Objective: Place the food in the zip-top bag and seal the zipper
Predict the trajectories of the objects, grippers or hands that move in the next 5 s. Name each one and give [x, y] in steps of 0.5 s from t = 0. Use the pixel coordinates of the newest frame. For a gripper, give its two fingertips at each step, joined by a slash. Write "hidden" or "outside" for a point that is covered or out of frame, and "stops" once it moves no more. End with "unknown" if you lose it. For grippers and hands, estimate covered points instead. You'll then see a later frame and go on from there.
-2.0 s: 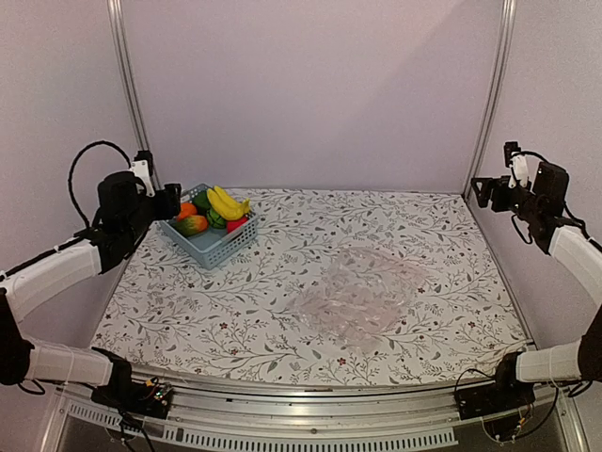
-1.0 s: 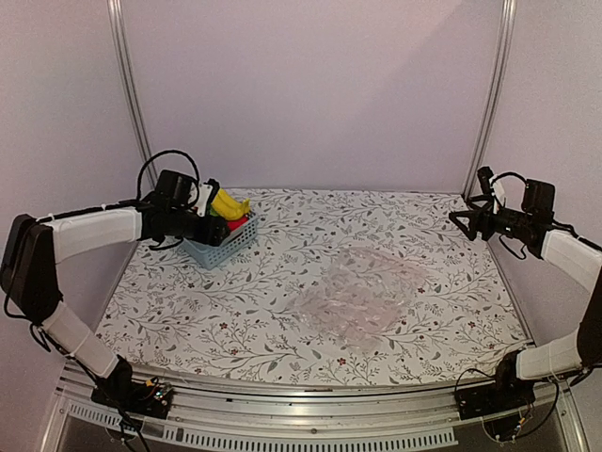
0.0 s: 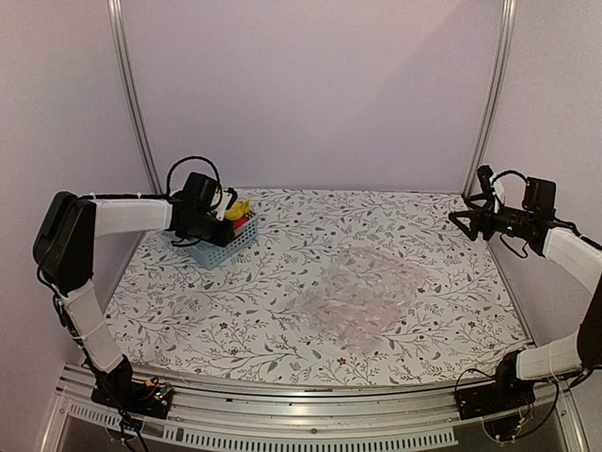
blue plastic basket: [210, 230] [219, 246] [274, 265] [248, 272] [248, 272] [248, 272] [251, 267] [261, 262] stops
clear zip-top bag: [358, 297] [358, 297] [363, 298] [370, 305] [370, 305] [370, 305] [370, 305] [370, 305] [368, 307] [366, 309] [372, 255]
small green striped watermelon: hidden hidden [276, 257] [248, 265] [254, 265] [254, 265] [253, 263] [264, 249] stops
red apple: [237, 224] [254, 233] [299, 273] [270, 286] [271, 286] [270, 286] [249, 290] [255, 282] stops
yellow bananas: [227, 203] [243, 215] [294, 242] [262, 257] [270, 255] [270, 256] [276, 279] [286, 270] stops
orange fruit: hidden hidden [250, 241] [217, 255] [211, 253] [212, 253] [238, 240] [250, 234] stops
green and orange mango: hidden [201, 247] hidden [232, 286] [223, 288] [223, 288] [228, 276] [239, 268] stops
dark green pepper: hidden hidden [272, 230] [243, 242] [248, 239] [249, 239] [272, 245] [287, 236] stops
robot's left gripper: [228, 236]/[235, 238] [252, 250]/[256, 253] [279, 291]/[280, 294] [231, 292]/[243, 310] [185, 251]/[207, 253] [198, 275]/[205, 274] [215, 257]/[216, 257] [217, 239]/[238, 239] [224, 222]/[245, 225] stops
robot's right gripper: [451, 215]/[466, 201] [451, 215]/[466, 200] [451, 215]/[466, 200] [451, 216]/[465, 201] [451, 217]/[464, 203] [451, 217]/[464, 202] [448, 223]/[460, 210] [395, 236]/[402, 229] [394, 257]/[400, 253] [396, 263]/[396, 263] [417, 194]/[417, 194]

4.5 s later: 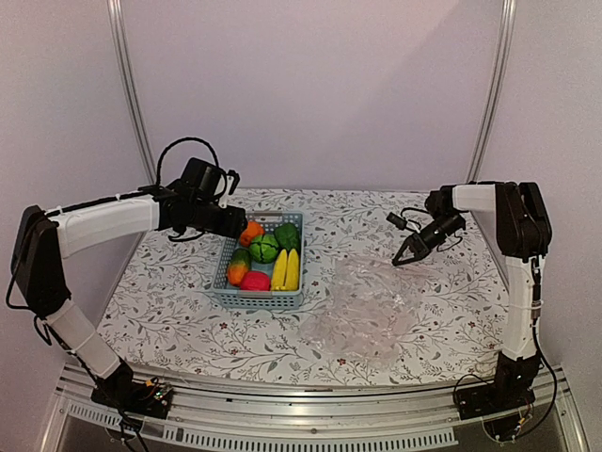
clear zip-top bag: [366, 309] [372, 255] [378, 201] [390, 227] [393, 230] [392, 229] [389, 229] [388, 227] [386, 223] [384, 219] [380, 214]
robot's left gripper: [227, 222]/[247, 226] [227, 222]/[247, 226] [227, 220]/[247, 224] [227, 221]/[247, 225] [226, 221]/[247, 225] [227, 221]/[247, 225] [287, 219]/[311, 219] [290, 224]/[315, 221] [277, 225]/[303, 221] [284, 229]/[309, 227] [312, 231]/[338, 225]
robot's right gripper: [395, 263]/[396, 263] [414, 204]/[414, 204] [406, 193]/[406, 193] [387, 258]/[390, 243] [391, 265]/[396, 249] [400, 247]/[400, 247] [396, 218]/[396, 218] [392, 250]/[401, 235] [395, 257]/[401, 243] [399, 235]/[402, 229] [400, 220]/[400, 220]

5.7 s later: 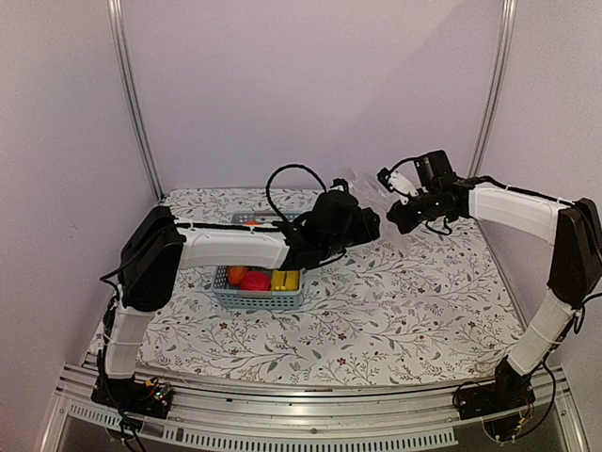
clear zip-top bag: [375, 207] [373, 211] [373, 214] [377, 214] [390, 211] [408, 207] [404, 213] [404, 215] [404, 215] [398, 213] [385, 211]
small green striped watermelon: hidden hidden hidden hidden hidden [264, 249] [264, 249] [264, 249] [258, 239] [279, 215] [342, 203]
robot's left gripper: [356, 226]/[378, 219] [366, 227]/[367, 227] [368, 229]/[368, 229] [376, 224]/[376, 224] [370, 229]/[380, 227] [315, 213]/[350, 217] [239, 233]/[274, 237] [247, 241]/[277, 243] [248, 245]/[272, 247] [252, 201]/[278, 201] [333, 196]/[356, 198]
robot's right gripper: [389, 217]/[389, 217] [389, 213]/[389, 213] [385, 211]/[395, 203] [390, 211]/[392, 210] [408, 192]/[408, 192] [424, 204]/[424, 204] [419, 215]/[419, 215] [418, 217]/[418, 217] [417, 217]/[417, 217] [413, 221]/[413, 221] [392, 213]/[392, 213]

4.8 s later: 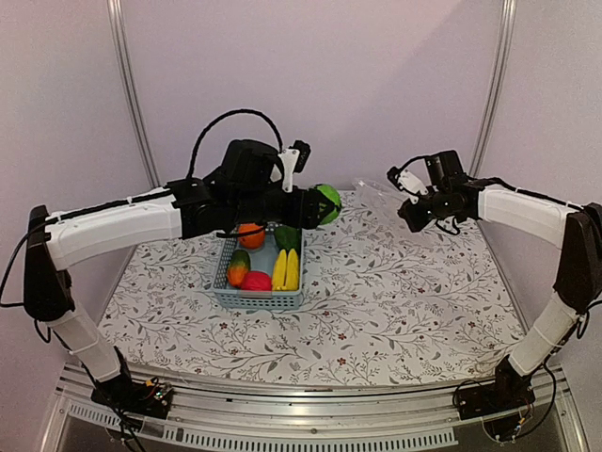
clear zip-top bag: [388, 210] [383, 213] [390, 217] [394, 215] [398, 204] [421, 188] [421, 197] [408, 218] [408, 220] [408, 220] [404, 218]
small green striped watermelon: [323, 204] [365, 203] [371, 207] [381, 210] [405, 214] [427, 199] [421, 201] [403, 217] [403, 220] [403, 220] [399, 217]
robot's left gripper: [305, 202]/[330, 207] [351, 205]/[373, 206] [358, 209]/[381, 204] [354, 210]/[386, 206] [316, 168]/[352, 172] [264, 222]/[301, 236] [251, 224]/[289, 238] [240, 228]/[276, 239] [237, 250]/[270, 260] [234, 266]/[265, 276] [293, 226]/[325, 229]
robot's right gripper: [400, 214]/[400, 214] [389, 215]/[389, 215] [388, 215]/[388, 215] [390, 209]/[390, 209] [410, 200]/[410, 200] [471, 149]/[471, 149] [422, 201]/[422, 201] [419, 216]/[419, 216] [418, 220]/[418, 220] [420, 219]/[420, 219] [415, 215]/[415, 215]

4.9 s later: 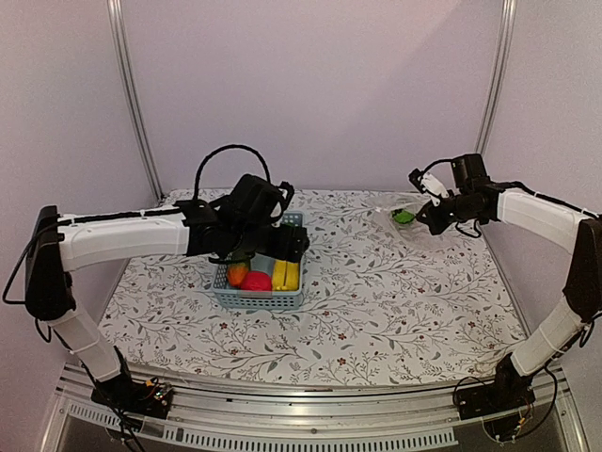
clear zip-top bag: [408, 220] [387, 210] [382, 219] [387, 225] [400, 217] [432, 202] [431, 203] [404, 215] stops
small green striped watermelon: [403, 218] [383, 212] [376, 217] [374, 219] [386, 217] [423, 221] [427, 218] [403, 210] [400, 212] stops
red apple: [256, 282] [256, 282] [256, 282] [256, 282] [256, 282] [256, 282] [256, 282] [256, 282] [256, 282] [257, 282] [264, 256]
robot's left gripper: [275, 239]/[308, 246] [346, 216]/[374, 210] [357, 232]/[368, 228] [362, 232]/[362, 232] [361, 223]/[379, 221] [349, 208]/[375, 219] [268, 225]/[294, 230] [250, 250]/[277, 257] [244, 276]/[272, 282] [247, 283]/[269, 287] [249, 260]/[271, 265]
robot's right gripper: [418, 217]/[418, 217] [395, 200]/[395, 200] [377, 221]/[377, 221] [391, 225]/[399, 218] [415, 207]/[415, 207] [466, 143]/[466, 143] [453, 166]/[453, 166] [421, 210]/[421, 210] stops

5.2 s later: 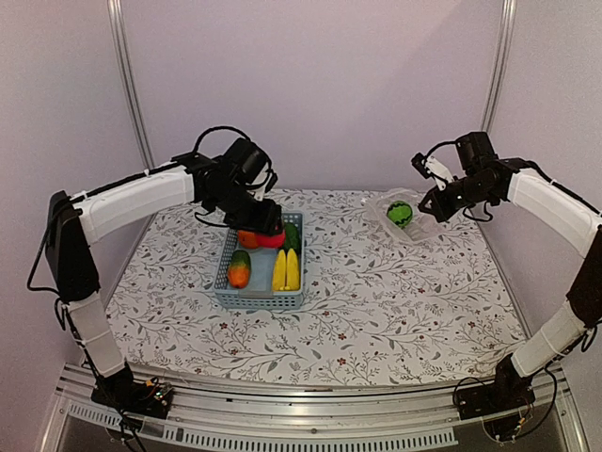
clear zip-top bag: [402, 216] [386, 206] [372, 210] [368, 212] [369, 210] [369, 210] [380, 200] [399, 199] [402, 225] [400, 231] [398, 235]
small green striped watermelon: [399, 214] [382, 218] [362, 224] [354, 228] [353, 227] [352, 227] [363, 225] [390, 225] [401, 232] [399, 234] [398, 236]
red apple: [270, 234] [325, 178] [371, 173] [382, 196] [375, 221] [373, 229] [381, 229] [402, 235] [409, 252] stops
robot's left gripper: [258, 229]/[280, 232] [318, 173]/[337, 177] [363, 170]/[383, 179] [369, 179]/[396, 196] [335, 164]/[370, 177] [335, 200]/[361, 198] [357, 201]/[359, 200] [379, 152]/[379, 152] [353, 217]/[367, 213] [357, 222]/[370, 216] [358, 234]/[363, 231]
robot's right gripper: [421, 208]/[421, 208] [409, 194]/[409, 194] [403, 189]/[403, 189] [400, 184]/[400, 184] [398, 183]/[398, 183] [397, 184]/[397, 184] [389, 194]/[389, 194] [421, 150]/[421, 150] [405, 186]/[405, 186] [393, 203]/[393, 203] [389, 211]/[389, 211]

